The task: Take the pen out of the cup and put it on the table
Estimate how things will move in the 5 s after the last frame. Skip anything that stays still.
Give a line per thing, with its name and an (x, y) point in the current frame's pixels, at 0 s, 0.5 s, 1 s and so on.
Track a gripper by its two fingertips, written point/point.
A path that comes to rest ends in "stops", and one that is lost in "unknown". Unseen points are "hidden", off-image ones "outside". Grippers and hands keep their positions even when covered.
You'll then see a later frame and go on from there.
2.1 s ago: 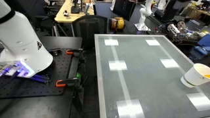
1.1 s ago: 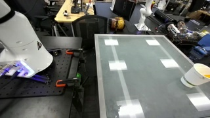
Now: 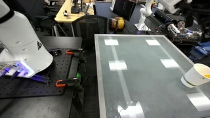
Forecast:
gripper: (206, 41)/(189, 27) outside/(207, 40) outside/(206, 46) outside/(206, 47) outside/(204, 50) outside/(207, 51) outside/(209, 52) outside/(207, 54) (209, 68)/(205, 54) (205, 67)/(202, 55) (207, 67)/(205, 57)

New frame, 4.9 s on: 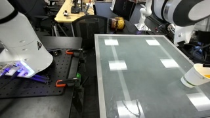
gripper: (207, 66)/(205, 56) (207, 69)/(205, 60) (209, 72)/(208, 65) (209, 73)/(208, 67) (209, 74)/(207, 68) (207, 75)/(206, 69) (205, 77)/(204, 71) (206, 77)/(204, 71) (206, 78)/(204, 73) (205, 79)/(204, 74) (205, 77)/(205, 75)

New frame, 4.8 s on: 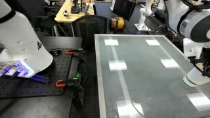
yellow pen: hidden hidden (205, 73) (206, 70) (208, 63) (208, 54) (201, 38) (182, 31) (169, 32) (157, 36) (145, 42)
gripper: (205, 78)/(205, 76) (206, 76)/(205, 75) outside outside outside outside outside (192, 23)/(190, 22) (178, 29)/(177, 28) (165, 33)/(164, 32) (151, 39)/(150, 38)

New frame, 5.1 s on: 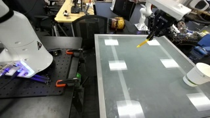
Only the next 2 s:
yellow pen: (143, 43) (140, 48) (138, 49) (139, 51) (139, 54)
gripper: (150, 40)/(148, 39) (145, 45)/(143, 44) (142, 47)/(140, 46) (144, 51)/(138, 47) (153, 48)/(140, 43)

